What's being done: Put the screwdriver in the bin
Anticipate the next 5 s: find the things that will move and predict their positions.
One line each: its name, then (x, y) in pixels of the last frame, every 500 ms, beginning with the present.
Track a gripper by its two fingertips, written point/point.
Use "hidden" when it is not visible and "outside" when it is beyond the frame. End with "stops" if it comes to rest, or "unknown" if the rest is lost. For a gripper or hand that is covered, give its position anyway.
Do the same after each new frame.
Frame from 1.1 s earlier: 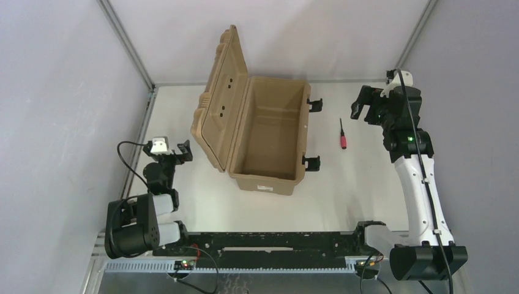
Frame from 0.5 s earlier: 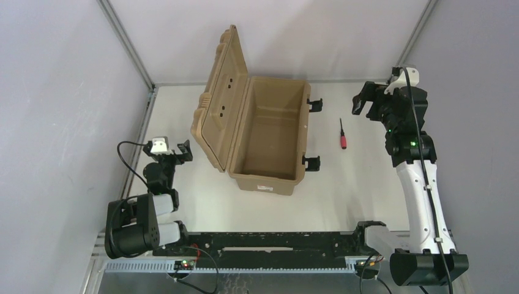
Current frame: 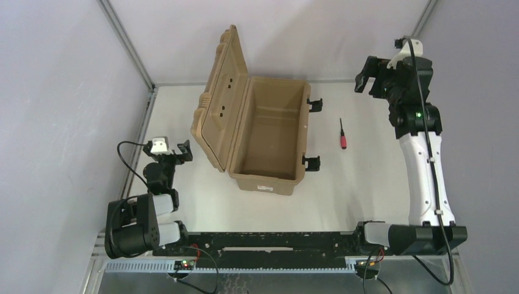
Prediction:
red-handled screwdriver: (342, 136) (342, 136) (342, 136) (342, 136) (343, 136) (343, 136) (341, 133) (339, 118) (337, 95) (328, 80) (301, 83)
right gripper: (358, 91)/(372, 95) (348, 85)/(364, 88) (340, 119)/(360, 122) (338, 136)/(355, 138) (339, 141)/(351, 142) (341, 143)/(348, 143) (339, 139)/(345, 141) (335, 124)/(341, 127) (333, 100)/(338, 105) (323, 84)/(328, 91) (295, 88)/(302, 94)

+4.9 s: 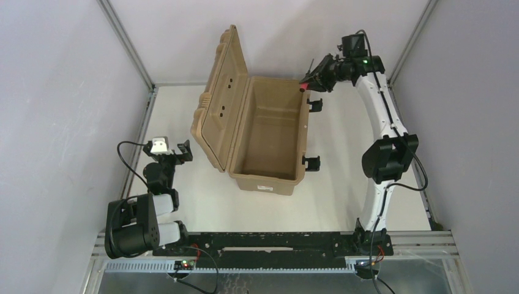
red-handled screwdriver: (307, 77) (282, 103) (275, 124) (275, 134) stops
right gripper: (301, 82)/(307, 89) (277, 109)/(283, 113) (269, 129)/(276, 131) (271, 139)/(279, 139) (272, 140)/(280, 141) (268, 138)/(282, 140) (260, 116)/(282, 119) (269, 93)/(288, 94) (306, 79)/(322, 80) (334, 99)/(349, 101) (338, 129)/(352, 132)

